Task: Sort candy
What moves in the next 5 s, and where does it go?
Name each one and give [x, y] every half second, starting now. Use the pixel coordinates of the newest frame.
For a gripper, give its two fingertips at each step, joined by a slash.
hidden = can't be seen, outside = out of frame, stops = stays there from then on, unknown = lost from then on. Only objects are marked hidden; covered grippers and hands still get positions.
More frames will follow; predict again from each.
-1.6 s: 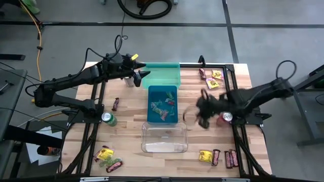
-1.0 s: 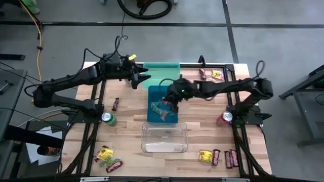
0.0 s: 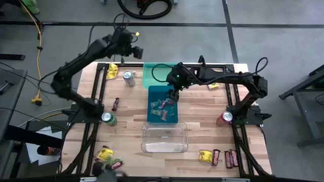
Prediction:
green wrapped candy: [132, 73] [132, 73] [132, 73] [132, 73] [132, 73] [141, 79] [150, 84] [159, 89] [158, 98] [156, 106] [154, 115]
robot's left gripper: [132, 50]/[139, 52] [129, 64]/[135, 63] [132, 71]/[138, 71] [129, 73]/[135, 74] [130, 74]/[130, 74] [135, 59]/[135, 59] [154, 66]/[154, 66] [159, 89]/[159, 89] [159, 95]/[159, 96] [155, 95]/[156, 101] [145, 89]/[145, 95]
robot's right gripper: [166, 93]/[168, 86] [165, 98]/[167, 91] [165, 98]/[168, 91] [165, 97]/[168, 90] [165, 97]/[168, 90] [165, 96]/[168, 89] [170, 80]/[174, 73] [173, 75]/[177, 69] [173, 75]/[177, 69] stops

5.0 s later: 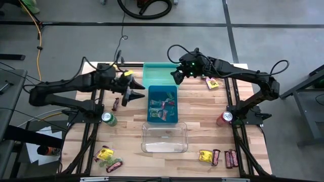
green wrapped candy: [104, 163] [104, 163] [104, 163] [104, 163] [104, 163] [104, 163] [104, 163] hidden hidden hidden [155, 101]
robot's left gripper: [145, 89]/[145, 95] [144, 86]/[145, 92] [144, 86]/[146, 91] [141, 90]/[140, 96] [131, 87]/[130, 94] [120, 127]/[120, 133] [105, 157]/[103, 166] [104, 157]/[103, 166] [100, 163]/[100, 163] [127, 113]/[127, 113] [154, 99]/[154, 99]
robot's right gripper: [171, 74]/[176, 69] [169, 84]/[173, 78] [169, 90]/[172, 83] [163, 88]/[167, 81] [163, 87]/[167, 81] [163, 87]/[167, 81] [164, 88]/[167, 80] [165, 89]/[168, 81] [165, 89]/[168, 81] [164, 88]/[167, 81] [162, 85]/[165, 78]

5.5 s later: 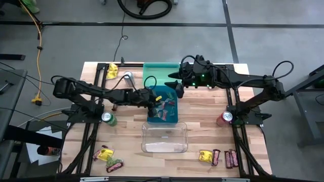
green wrapped candy: [116, 161] [116, 161] [116, 161] hidden hidden hidden hidden [159, 97] [162, 102] [155, 104] [155, 104]
robot's left gripper: [160, 102]/[161, 104] [154, 111]/[155, 117] [127, 133]/[126, 139] [117, 156]/[115, 164] [119, 157]/[118, 165] [119, 160]/[119, 160] [136, 119]/[136, 119] [162, 99]/[162, 99] [166, 100]/[167, 103] [158, 94]/[159, 100] [141, 95]/[141, 102]
robot's right gripper: [165, 83]/[168, 76] [165, 84]/[169, 77] [166, 85]/[169, 77] [167, 86]/[170, 78] [168, 86]/[171, 79] [168, 87]/[172, 79] [169, 87]/[172, 79] [168, 83]/[173, 76] [170, 84]/[174, 77] [175, 87]/[178, 80] [185, 91]/[188, 84]

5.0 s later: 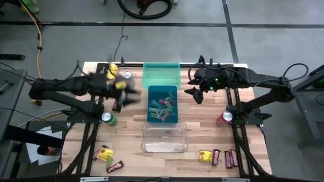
green wrapped candy: [109, 162] [109, 162] hidden hidden hidden [150, 102] [161, 103] stops
yellow candy packet: [206, 156] [206, 156] [206, 156] [206, 156] [206, 156] [206, 156] [206, 156] [206, 156] [206, 156] [207, 157] [196, 124]
robot's left gripper: [141, 95]/[141, 102] [113, 146]/[112, 153] [111, 156]/[109, 163] [112, 154]/[112, 159] [123, 140]/[123, 141] [155, 97]/[155, 97] [160, 98]/[163, 103] [155, 89]/[157, 94] [154, 88]/[156, 94] [154, 87]/[156, 93] [147, 77]/[148, 83]
robot's right gripper: [185, 91]/[188, 84] [181, 94]/[184, 86] [181, 94]/[183, 86] [181, 93]/[184, 85] [180, 93]/[184, 85] [176, 88]/[179, 80] [176, 88]/[180, 81] [195, 132]/[198, 125] [205, 155]/[211, 150] [203, 156]/[209, 151] [200, 135]/[201, 135]

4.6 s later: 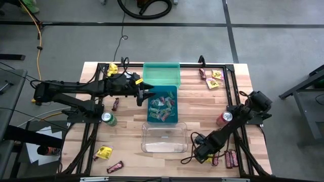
yellow candy packet: [208, 158] [193, 116] [183, 99] [175, 89] [166, 78] stops
yellow candy packet: [112, 74] hidden hidden hidden [112, 74] [112, 74] [112, 74] [111, 74] [111, 73] [113, 68] [127, 53]
robot's left gripper: [154, 87]/[156, 93] [144, 74]/[145, 81] [145, 73]/[147, 78] [142, 64]/[145, 69] [124, 48]/[131, 49] [112, 65]/[119, 66] [111, 74]/[118, 74] [111, 74]/[118, 73] [112, 77]/[117, 77] [116, 77]/[116, 77] [124, 53]/[124, 53]
robot's right gripper: [204, 156]/[209, 151] [195, 121]/[195, 121] [171, 70]/[171, 69] [169, 71]/[172, 70] [161, 66]/[167, 64] [164, 66]/[170, 61] [168, 72]/[174, 66] [168, 72]/[173, 66] [167, 72]/[173, 67] [168, 73]/[174, 67] [166, 69]/[172, 63]

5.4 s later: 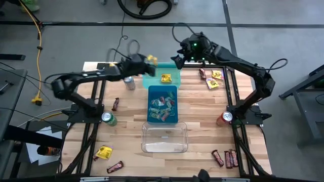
yellow candy packet: [153, 61] [155, 67] [158, 74] [160, 81] stops
yellow and pink candy packet: [212, 83] [212, 83] [212, 83] [212, 83] [211, 82] [210, 81] [205, 78] [182, 72] [173, 75] stops
robot's left gripper: [155, 66]/[155, 66] [163, 75]/[164, 75] [152, 61]/[156, 62] [139, 58]/[144, 59] [141, 60]/[146, 61] [142, 61]/[147, 61] [146, 56]/[150, 57] [149, 55]/[152, 57] [150, 56]/[153, 59] [154, 83]/[154, 85] [121, 144]/[123, 148]
robot's right gripper: [171, 58]/[177, 53] [176, 57]/[182, 52] [178, 58]/[185, 53] [195, 73]/[202, 68] [206, 81]/[214, 79] [210, 85]/[214, 83] [201, 71]/[202, 71] [177, 67]/[177, 67] [169, 70]/[174, 68] [172, 67]/[177, 61] [180, 64]/[185, 58]

